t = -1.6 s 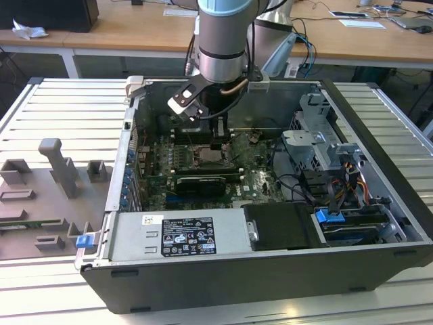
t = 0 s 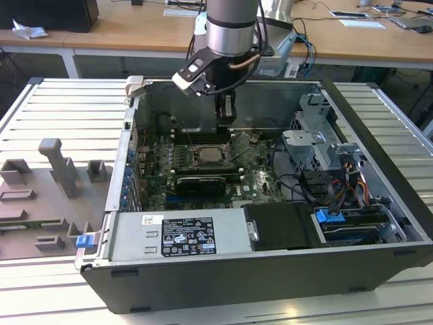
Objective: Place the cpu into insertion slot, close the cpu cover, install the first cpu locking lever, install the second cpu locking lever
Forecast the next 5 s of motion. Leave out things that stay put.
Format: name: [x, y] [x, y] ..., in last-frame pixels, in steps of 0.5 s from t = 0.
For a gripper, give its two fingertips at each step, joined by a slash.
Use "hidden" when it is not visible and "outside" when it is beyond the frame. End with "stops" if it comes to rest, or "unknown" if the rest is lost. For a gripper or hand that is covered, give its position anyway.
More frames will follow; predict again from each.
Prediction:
gripper: [223, 134]/[223, 134] [226, 135]/[226, 135] [230, 136]/[230, 136] [236, 137]/[236, 137] [240, 137]/[240, 137] [246, 137]/[246, 137] [250, 137]/[250, 137] [257, 139]/[257, 139] [256, 140]/[256, 140] stops

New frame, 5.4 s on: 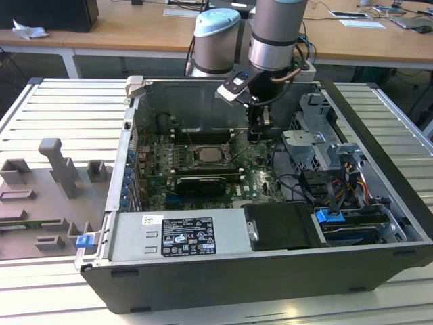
metal CPU socket cover: [237, 146] [236, 145] [235, 145] [234, 144] [232, 144] [229, 143] [226, 143] [220, 144] [213, 152] [210, 155] [210, 155]
gripper: [252, 140]/[252, 140] [252, 140]/[252, 140] [251, 140]/[251, 140] [249, 140]/[249, 140] [247, 140]/[247, 140] [243, 141]/[243, 140] [239, 141]/[239, 141] [232, 141]/[232, 141] [229, 144]/[229, 144] [223, 145]/[223, 145] [214, 146]/[214, 145]

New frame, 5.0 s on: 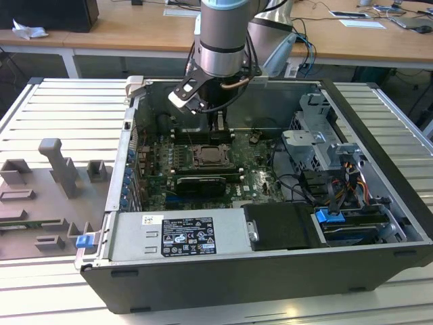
gripper: [214, 146]/[214, 145] [212, 146]/[212, 146] [211, 146]/[211, 146] [212, 143]/[211, 142] [212, 133]/[212, 133] [213, 124]/[213, 124] stops

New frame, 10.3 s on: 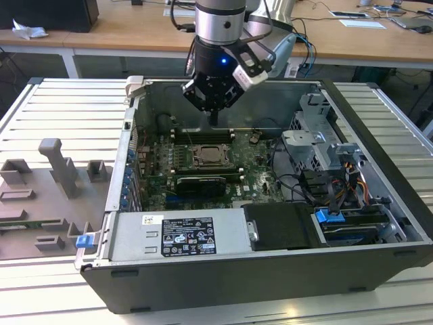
gripper: [213, 125]/[213, 125] [213, 125]/[213, 125] [213, 125]/[212, 125] [213, 125]/[212, 125] [212, 125]/[212, 126] [211, 126]/[211, 126] [211, 127]/[211, 127] [211, 127]/[210, 127] [206, 127]/[206, 127] [202, 129]/[202, 129] [202, 132]/[201, 132]

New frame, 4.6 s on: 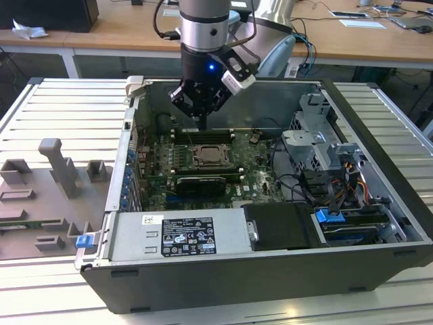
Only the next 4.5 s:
gripper: [202, 130]/[201, 130] [201, 132]/[201, 132] [195, 132]/[195, 133] [188, 133]/[188, 133] [184, 134]/[184, 134] [183, 134]/[183, 134] [182, 133]/[182, 133] [185, 133]/[184, 133] [183, 134]/[182, 134] [180, 133]/[180, 133]

